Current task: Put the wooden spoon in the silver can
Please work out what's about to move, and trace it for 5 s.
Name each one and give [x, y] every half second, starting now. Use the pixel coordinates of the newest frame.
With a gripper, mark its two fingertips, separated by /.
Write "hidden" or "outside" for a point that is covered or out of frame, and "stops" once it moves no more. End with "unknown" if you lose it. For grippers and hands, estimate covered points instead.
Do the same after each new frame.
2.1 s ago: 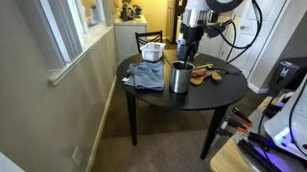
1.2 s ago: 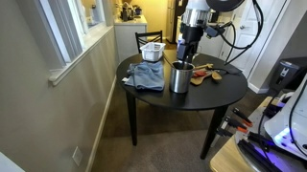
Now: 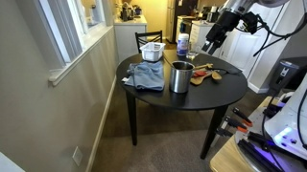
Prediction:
gripper: [210, 55]/[204, 52] [208, 50]/[203, 41] [213, 60]/[207, 53] [216, 66]/[209, 59] [216, 66]/[209, 59] [219, 62]/[211, 53] [221, 67]/[214, 57] [221, 73]/[213, 64] [222, 78]/[213, 69] [221, 77]/[212, 69] [219, 78]/[211, 71]

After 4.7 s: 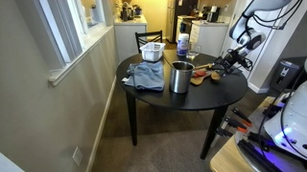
wooden spoon: [213, 72] [213, 72] [213, 72] [213, 70] [213, 60] [215, 47] [211, 43] [209, 38] [204, 34] [199, 30] [196, 33]
gripper: [219, 77]/[211, 69] [219, 79]/[211, 72] [215, 77]/[212, 73] [212, 75]/[212, 74] [211, 63]/[210, 61] [211, 48]/[211, 46] [211, 43]/[211, 41] [210, 37]/[210, 35] [206, 31]/[206, 29] [201, 25]/[201, 23] [198, 26]/[198, 25]

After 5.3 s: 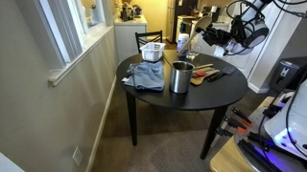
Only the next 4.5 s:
wooden spoon: [195, 35] [195, 36] [195, 39] [194, 42] [195, 51] [189, 63] [178, 64] stops
gripper: [197, 29]/[196, 27] [197, 29]/[196, 27] [194, 32]/[194, 30] [195, 34]/[195, 33] [198, 39]/[198, 38] [202, 46]/[201, 44] [204, 50]/[201, 44] [208, 54]/[204, 46] [212, 54]/[207, 44] [213, 54]/[208, 44]

